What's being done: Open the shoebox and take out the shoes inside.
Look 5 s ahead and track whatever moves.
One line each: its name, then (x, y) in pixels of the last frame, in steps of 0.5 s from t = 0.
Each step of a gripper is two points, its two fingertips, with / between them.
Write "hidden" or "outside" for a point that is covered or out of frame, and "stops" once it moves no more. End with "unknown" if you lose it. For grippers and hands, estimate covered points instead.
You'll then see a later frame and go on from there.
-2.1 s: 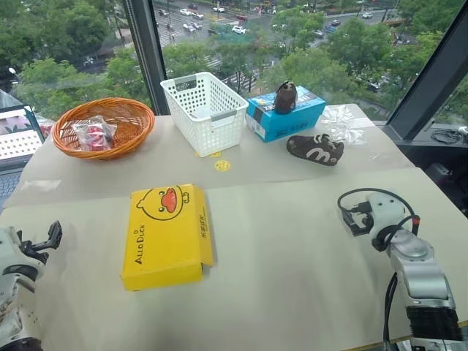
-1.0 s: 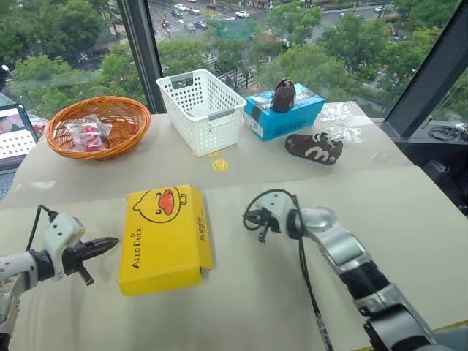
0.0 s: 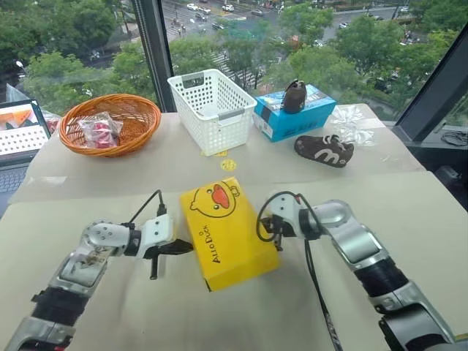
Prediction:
yellow duck shoebox: (230, 233) (241, 236) (242, 231) (240, 232) (240, 232) (241, 233) (239, 233) (225, 236) (211, 239) (203, 241) (203, 241)
left gripper: (194, 246)/(193, 249) (205, 234)/(205, 237) (197, 239)/(197, 241) (160, 246)/(159, 248) (144, 258)/(143, 261) (153, 266)/(152, 268) (154, 287)/(154, 290) (154, 296)/(154, 298) (153, 304)/(153, 307) (158, 297)/(157, 300) (170, 255)/(169, 258)
right gripper: (258, 220)/(258, 223) (273, 235)/(273, 238) (275, 225)/(275, 228) (279, 227)/(279, 229) (271, 223)/(272, 226) (275, 225)/(275, 228) (268, 225)/(268, 228) (228, 216)/(229, 218) (188, 207)/(189, 209) (189, 191)/(190, 197) (237, 204)/(241, 228)

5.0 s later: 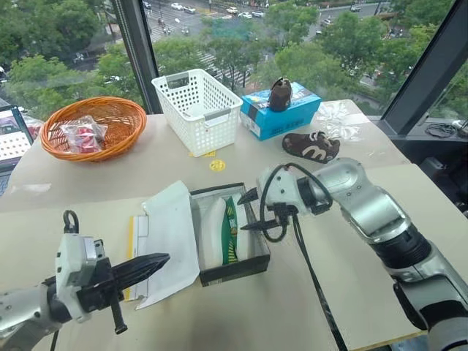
yellow duck shoebox: (203, 241) (203, 241) (203, 240) (204, 240) (205, 239) (207, 238) (207, 238) (208, 238) (207, 238) (195, 222) (202, 221)
green shoe with white sole: (241, 229) (242, 228) (243, 229) (245, 230) (247, 231) (248, 233) (249, 233) (250, 233) (249, 233) (230, 216) (227, 188)
green shoe with white sole: (220, 234) (220, 234) (221, 234) (222, 234) (223, 235) (224, 236) (225, 236) (226, 236) (224, 235) (203, 222) (217, 221)
left gripper: (170, 255)/(169, 258) (169, 258)/(168, 260) (171, 257)/(171, 260) (173, 254)/(172, 257) (175, 252)/(174, 255) (177, 252)/(176, 255) (178, 252)/(177, 255) (179, 252)/(178, 255) (178, 253)/(178, 256) (178, 252)/(177, 255) (175, 256)/(174, 259)
right gripper: (237, 203)/(240, 228) (233, 207)/(250, 228) (234, 207)/(254, 226) (238, 204)/(256, 225) (242, 200)/(258, 223) (240, 206)/(258, 228) (240, 214)/(259, 235) (239, 221)/(259, 241) (252, 232)/(260, 242) (238, 205)/(242, 216) (242, 175)/(240, 188)

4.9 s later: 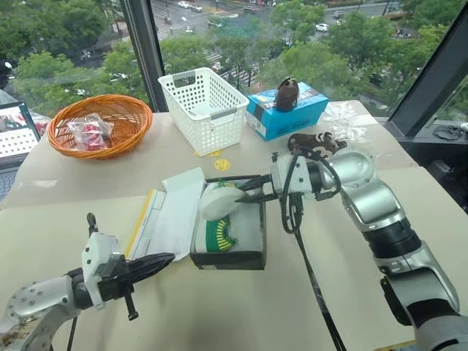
yellow duck shoebox: (200, 220) (210, 223) (206, 224) (206, 224) (206, 224) (206, 224) (206, 224) (206, 224) (210, 226) (195, 218) (198, 219)
green shoe with white sole: (222, 203) (263, 91) (333, 169) (335, 202) stops
green shoe with white sole: (215, 221) (227, 222) (224, 222) (224, 222) (224, 222) (224, 222) (222, 223) (241, 225) (241, 227) (216, 210) (257, 124)
left gripper: (175, 255)/(174, 258) (173, 260)/(173, 263) (174, 260)/(173, 263) (178, 255)/(177, 258) (181, 254)/(180, 257) (183, 253)/(182, 256) (183, 254)/(182, 257) (184, 252)/(184, 255) (187, 249)/(186, 252) (188, 248)/(187, 251) (186, 252)/(185, 255)
right gripper: (237, 188)/(235, 201) (273, 95)/(276, 102) (329, 168)/(333, 173) (328, 203)/(333, 206) (311, 170)/(303, 206) (230, 190)/(249, 211) (211, 186)/(235, 207) (214, 212)/(244, 227) (222, 214)/(242, 224) (214, 186)/(233, 197) (262, 121)/(263, 136)

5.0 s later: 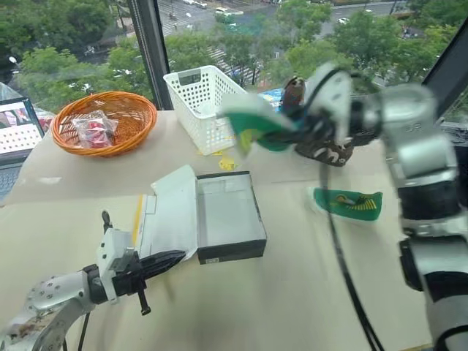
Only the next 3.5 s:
green shoe with white sole: (257, 124) (322, 136) (303, 195) (289, 205) (295, 207) (300, 210) stops
left gripper: (186, 252)/(185, 255) (189, 253)/(188, 256) (194, 249)/(193, 252) (192, 254)/(191, 257) (182, 240)/(182, 243) (173, 225)/(173, 228) (135, 211)/(136, 214) (91, 219)/(94, 221)
right gripper: (262, 121)/(263, 136) (310, 147)/(315, 151) (292, 203)/(295, 207) (284, 210)/(286, 213) (302, 208)/(305, 211) (320, 207)/(323, 210) (330, 215)/(341, 216) (340, 228)/(366, 225)

